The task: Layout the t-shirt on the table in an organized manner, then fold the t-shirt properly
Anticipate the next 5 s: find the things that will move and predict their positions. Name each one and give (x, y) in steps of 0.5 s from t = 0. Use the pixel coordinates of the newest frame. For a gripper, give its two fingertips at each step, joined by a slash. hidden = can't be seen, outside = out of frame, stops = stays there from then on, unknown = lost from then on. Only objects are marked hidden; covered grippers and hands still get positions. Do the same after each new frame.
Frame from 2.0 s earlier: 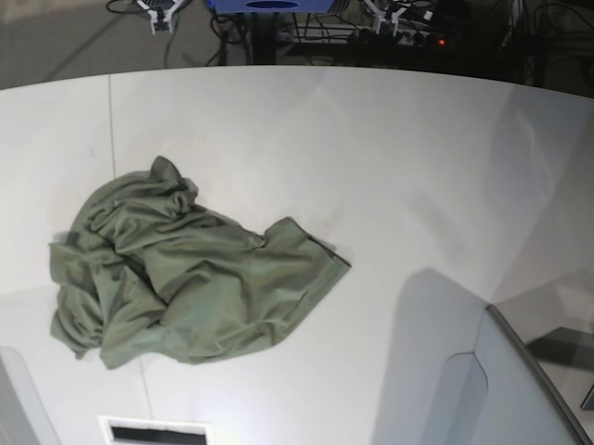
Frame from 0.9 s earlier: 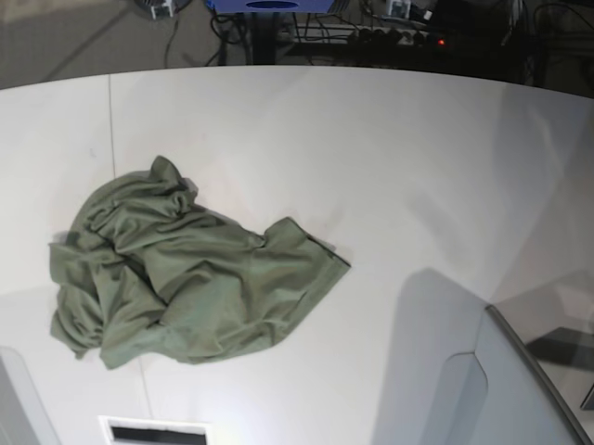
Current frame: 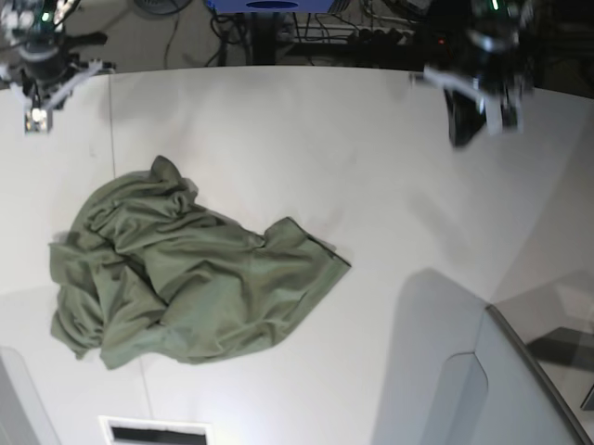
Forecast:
green t-shirt: (182, 272) (182, 272) (182, 272) (182, 272) (183, 270) (207, 248) (213, 243) (230, 216) (239, 198) (241, 192) (241, 192)
robot's left gripper: (460, 151)/(460, 151) (415, 290)/(415, 290) (366, 317)/(332, 305) (285, 315)/(285, 314) (295, 253)/(295, 253) (358, 181)/(358, 181) (300, 260)/(300, 260) (304, 175)/(303, 175) (367, 233)/(366, 233) (379, 234)/(343, 229) (344, 244)/(309, 239)
robot's right gripper: (68, 116)/(67, 116) (72, 226)/(63, 227) (117, 230)/(74, 235) (122, 201)/(106, 203) (117, 193)/(116, 193) (118, 196)/(118, 196) (159, 202)/(158, 202) (153, 244)/(153, 244) (202, 244)/(201, 244) (200, 232)/(200, 232) (192, 231)/(191, 231)

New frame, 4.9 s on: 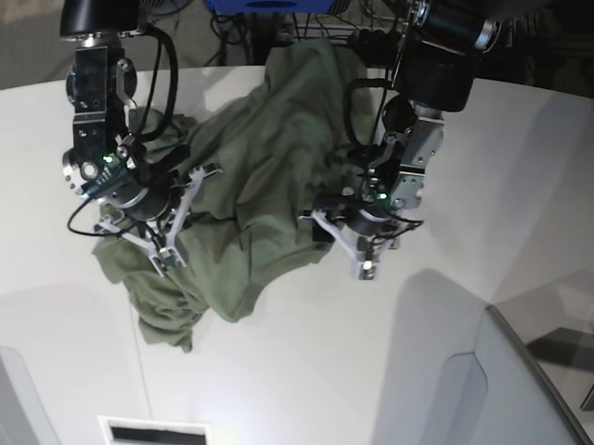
green t-shirt: (241, 192) (241, 192) (247, 190) (251, 190) (271, 205) (289, 233) (297, 263) (295, 264) (295, 264) (303, 263) (346, 254)
robot's left gripper: (356, 245)/(321, 242) (333, 239)/(332, 239) (373, 233)/(372, 233) (378, 226)/(376, 226) (400, 224)/(399, 224) (421, 302)/(420, 302) (370, 421)/(362, 419) (424, 438)/(387, 434) (289, 314)/(289, 314) (259, 204)/(259, 203) (381, 193)/(380, 192)
robot's right gripper: (196, 228)/(195, 228) (154, 285)/(154, 285) (248, 269)/(226, 295) (282, 286)/(259, 311) (271, 290)/(246, 312) (236, 331)/(204, 350) (227, 223)/(195, 245) (231, 194)/(198, 217) (205, 209)/(205, 210) (132, 229)/(132, 229) (187, 248)/(186, 248)

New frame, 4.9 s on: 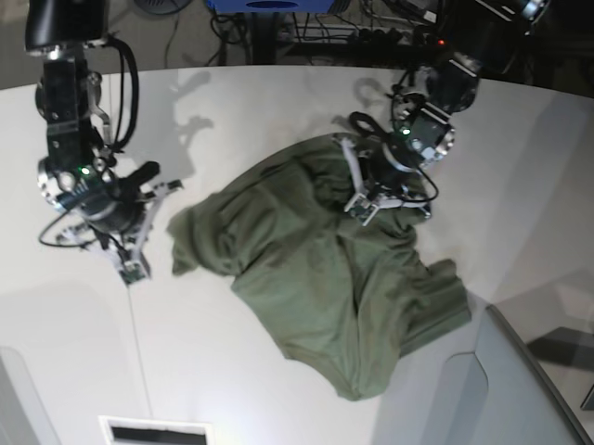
green t-shirt: (332, 260) (402, 232) (402, 232) (402, 232) (402, 232) (401, 232) (399, 232) (397, 232) (352, 230) (323, 224) (323, 216)
robot's left gripper: (360, 198)/(360, 198) (467, 184)/(466, 183) (459, 195)/(459, 195) (531, 157)/(531, 157) (537, 165)/(537, 165) (540, 164)/(540, 163) (473, 258)/(473, 258) (412, 236)/(412, 236) (353, 234)/(353, 234) (321, 211)/(321, 211) (332, 218)/(332, 218)
robot's right gripper: (157, 243)/(156, 243) (292, 244)/(292, 244) (345, 220)/(308, 225) (313, 266)/(277, 263) (330, 258)/(295, 254) (345, 245)/(309, 247) (301, 267)/(300, 267) (250, 269)/(250, 269) (238, 269)/(237, 269) (198, 277)/(195, 276) (240, 272)/(210, 264)

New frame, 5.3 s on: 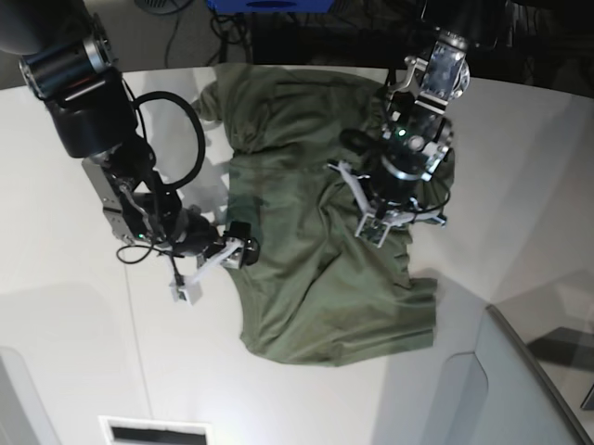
green t-shirt: (325, 212) (323, 212) (305, 217) (259, 230) (233, 238) (222, 243) (224, 244) (237, 247) (251, 251) (254, 254) (253, 257)
robot's left gripper: (370, 232)/(369, 232) (466, 179)/(466, 179) (501, 189)/(501, 189) (499, 200)/(499, 200) (476, 205)/(476, 205) (334, 229)/(334, 229) (329, 202)/(328, 202) (454, 236)/(454, 236) (398, 251)/(398, 251) (389, 205)/(389, 205) (455, 269)/(455, 269)
robot's right gripper: (254, 258)/(224, 252) (241, 255)/(239, 254) (167, 286)/(165, 285) (130, 298)/(127, 298) (155, 310)/(153, 309) (86, 292)/(84, 291) (82, 294)/(80, 293) (54, 297)/(52, 296) (56, 275)/(54, 275) (57, 272)/(55, 271) (90, 271)/(88, 270)

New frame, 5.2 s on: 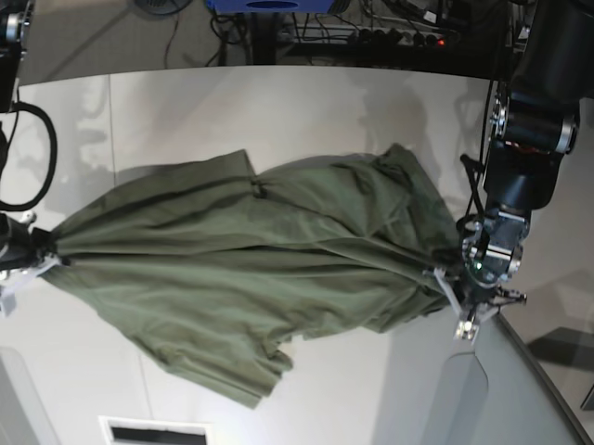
green t-shirt: (252, 258) (241, 258) (241, 259) (241, 259) (237, 252) (231, 245) stops
robot's left gripper: (465, 305)/(464, 305) (418, 263)/(418, 263) (493, 200)/(493, 199) (493, 204)/(492, 204) (493, 205)/(493, 205) (492, 205)/(492, 205) (492, 205)/(492, 205) (438, 133)/(438, 133) (338, 133)/(338, 133) (315, 135)/(304, 126) (268, 149)/(258, 140)
robot's right gripper: (57, 267)/(55, 266) (88, 283)/(46, 269) (157, 187)/(132, 161) (181, 193)/(167, 176) (121, 160)/(120, 159) (83, 135)/(83, 135) (76, 187)/(57, 161) (83, 199)/(63, 175) (73, 183)/(71, 180) (53, 194)/(52, 193) (26, 236)/(25, 234)

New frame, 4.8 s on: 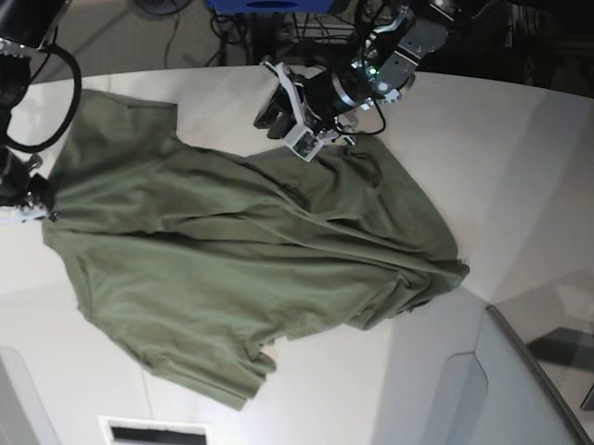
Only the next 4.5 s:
green t-shirt: (226, 242) (232, 254) (231, 261) (231, 267) (230, 273) (230, 273) (230, 273) (231, 272) (233, 272) (247, 283)
robot's left gripper: (272, 135)/(261, 127) (249, 156)/(239, 148) (367, 228)/(366, 227) (440, 227)/(440, 227) (428, 256)/(395, 240) (446, 234)/(408, 217) (444, 245)/(406, 230) (406, 238)/(390, 230) (432, 250)/(431, 249) (507, 293)/(506, 292)
robot's right gripper: (49, 218)/(47, 217) (10, 236)/(9, 234) (22, 288)/(20, 286) (36, 225)/(34, 224) (32, 224)/(30, 223) (32, 224)/(30, 223) (32, 224)/(30, 223) (31, 224)/(30, 222) (30, 220)/(28, 219) (18, 242)/(17, 241)

